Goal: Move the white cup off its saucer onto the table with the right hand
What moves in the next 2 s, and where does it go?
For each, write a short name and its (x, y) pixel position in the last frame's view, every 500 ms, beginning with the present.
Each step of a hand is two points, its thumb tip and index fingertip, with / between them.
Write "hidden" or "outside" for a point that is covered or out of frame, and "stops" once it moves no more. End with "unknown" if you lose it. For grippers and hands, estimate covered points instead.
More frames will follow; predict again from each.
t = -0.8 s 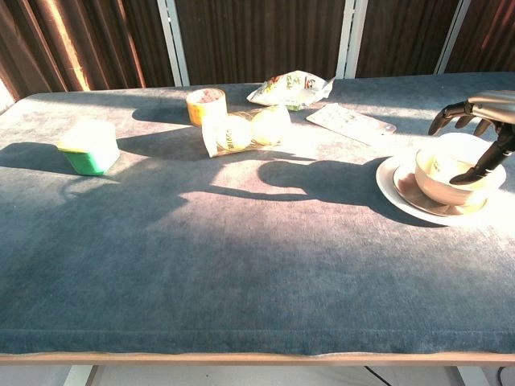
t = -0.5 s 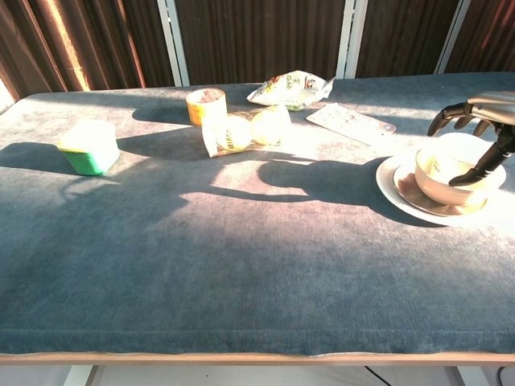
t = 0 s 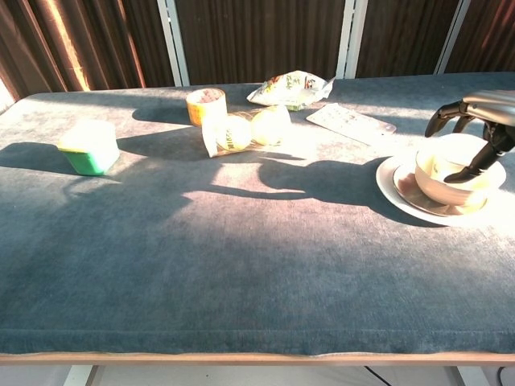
white paper cup: (459, 166) (440, 144) (404, 130) (332, 184) (317, 202)
five-fingered robot hand: (446, 180)/(427, 135) (426, 152)/(411, 109) (391, 133)/(379, 92) (320, 189)/(308, 150) (315, 208)/(294, 134)

